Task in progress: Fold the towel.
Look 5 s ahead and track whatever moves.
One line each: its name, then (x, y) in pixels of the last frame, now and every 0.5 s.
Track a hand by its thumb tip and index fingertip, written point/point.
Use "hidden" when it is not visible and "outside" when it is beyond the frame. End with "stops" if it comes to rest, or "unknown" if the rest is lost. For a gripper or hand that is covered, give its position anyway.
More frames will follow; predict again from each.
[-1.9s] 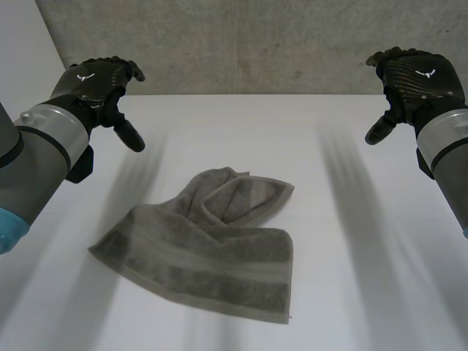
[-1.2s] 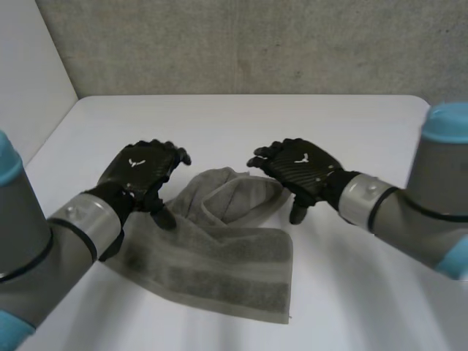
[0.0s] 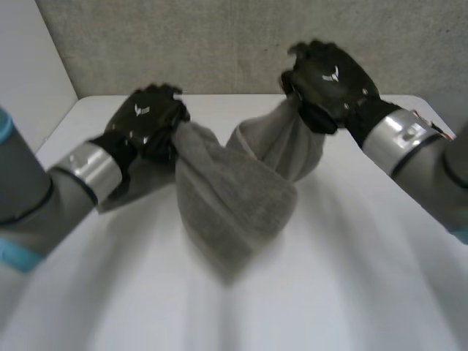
gray towel: (224, 179) (212, 186) (213, 186) (214, 186) (214, 185) (219, 171) (233, 123) (244, 98) (242, 164) (241, 216) (241, 216)
left hand: (170, 152)/(183, 130) (156, 162)/(176, 106) (182, 209)/(186, 157) (206, 249)/(200, 201) (207, 245)/(204, 207) (184, 209)/(186, 193) (163, 136)/(170, 122) (145, 94)/(159, 79) (136, 178)/(165, 153) (132, 249)/(169, 215) (143, 269)/(164, 224)
right hand: (307, 114)/(290, 95) (287, 193)/(246, 150) (278, 228)/(244, 173) (273, 249)/(247, 193) (282, 225)/(264, 199) (308, 185)/(296, 165) (333, 99)/(321, 78) (351, 50)/(337, 24) (346, 146)/(315, 101) (343, 226)/(300, 165) (347, 241)/(309, 177)

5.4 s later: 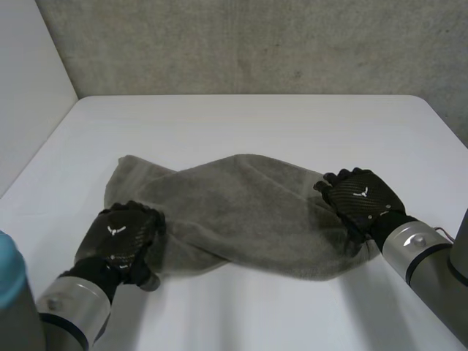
gray towel: (241, 216) (240, 215) (240, 214) (241, 214) (241, 213) (239, 213) (235, 211) (228, 207) (227, 205) (231, 208) (235, 212)
left hand: (152, 284)/(161, 232) (169, 279)/(174, 235) (163, 268)/(168, 232) (157, 257)/(163, 229) (152, 246)/(158, 224) (152, 232)/(159, 213) (150, 219)/(157, 202) (140, 209)/(146, 194) (136, 208)/(141, 193) stops
right hand: (350, 252)/(316, 187) (344, 252)/(309, 190) (341, 257)/(308, 195) (339, 263)/(307, 200) (338, 268)/(307, 205) (342, 276)/(309, 213) (345, 274)/(311, 214) (339, 231)/(312, 193) (339, 201)/(310, 155) (372, 207)/(339, 151) (385, 226)/(348, 170)

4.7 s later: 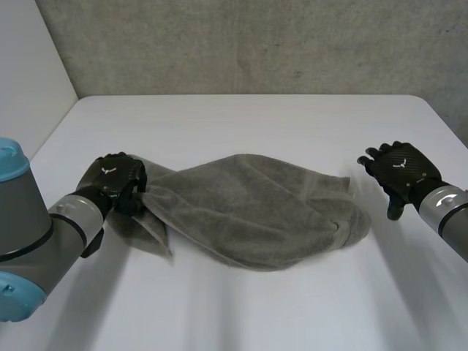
gray towel: (233, 210) (237, 214) (241, 218) (241, 219) (241, 221) (238, 220) (230, 209) (236, 155) (210, 92) (184, 142) (169, 170)
left hand: (135, 207)/(140, 192) (135, 207)/(140, 192) (135, 207)/(139, 192) (139, 209)/(144, 193) (143, 214)/(149, 197) (143, 215)/(149, 197) (129, 209)/(139, 193) (122, 120)/(134, 109) outside (117, 178)/(129, 162) (110, 169)/(127, 152)
right hand: (393, 216)/(360, 161) (380, 232)/(341, 176) (368, 248)/(321, 191) (388, 270)/(346, 220) (387, 287)/(347, 237) (355, 280)/(324, 246) (381, 203)/(361, 186) (375, 82)/(360, 65) (382, 50)/(365, 27) (335, 188)/(298, 132) (292, 214)/(254, 153)

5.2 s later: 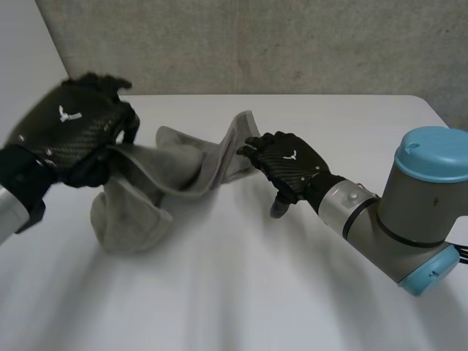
gray towel: (165, 180) (168, 205) (168, 206) (174, 206) (203, 199) (233, 193) (242, 214) (242, 218) (237, 222) stops
left hand: (106, 165)/(126, 146) (134, 243)/(166, 175) (137, 250)/(166, 183) (135, 247)/(160, 186) (114, 212)/(132, 174) (93, 177)/(104, 162) (107, 187)/(117, 179) (120, 181)/(131, 160) (152, 231)/(167, 169) (161, 239)/(163, 185) (171, 253)/(169, 207)
right hand: (276, 214)/(239, 152) (277, 205)/(240, 146) (264, 175)/(237, 135) (268, 152)/(250, 128) (340, 152)/(324, 134) (413, 153)/(398, 139) (393, 181)/(373, 164) (367, 167)/(346, 149) (350, 193)/(328, 174) (347, 199)/(324, 181) (345, 203)/(322, 185)

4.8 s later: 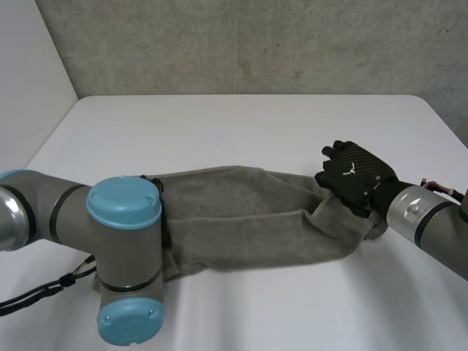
gray towel: (237, 222) (237, 222) (237, 222) (238, 217) (240, 212) (241, 147) (240, 127) (236, 153) (239, 170) (247, 193) (252, 195)
left hand: (167, 243)/(161, 195) (178, 266)/(182, 227) (170, 259)/(175, 230) (137, 223)/(142, 200) (105, 186)/(110, 170) (86, 99)/(94, 88) (98, 57)/(108, 45) (105, 114)/(115, 105) (99, 141)/(109, 134) (109, 190)/(120, 183) (104, 185)/(113, 180)
right hand: (345, 203)/(322, 185) (345, 203)/(322, 184) (345, 203)/(322, 185) (361, 192)/(341, 176) (377, 181)/(360, 167) (418, 92)/(404, 77) (385, 56)/(367, 37) (379, 116)/(364, 101) (395, 157)/(382, 142) (403, 187)/(389, 174) (424, 175)/(409, 161)

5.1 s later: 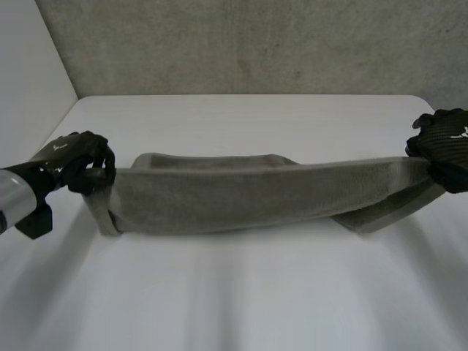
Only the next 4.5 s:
gray towel: (253, 194) (254, 133) (247, 111) (246, 153) (252, 188) (257, 211) (258, 214) stops
left hand: (101, 180)/(110, 175) (86, 104)/(95, 98) (79, 56)/(90, 47) (78, 109)/(88, 101) (99, 147)/(108, 140) (122, 171)/(130, 165) (131, 181)/(138, 172) (138, 191)/(149, 167) (142, 182)/(157, 134) (150, 206)/(165, 152)
right hand: (430, 170)/(414, 156) (436, 79)/(420, 59) (420, 52)/(401, 29) (431, 98)/(414, 82) (409, 146)/(394, 133) (384, 183)/(369, 169) (384, 187)/(369, 170) (389, 192)/(369, 168) (404, 216)/(367, 163) (413, 248)/(372, 201)

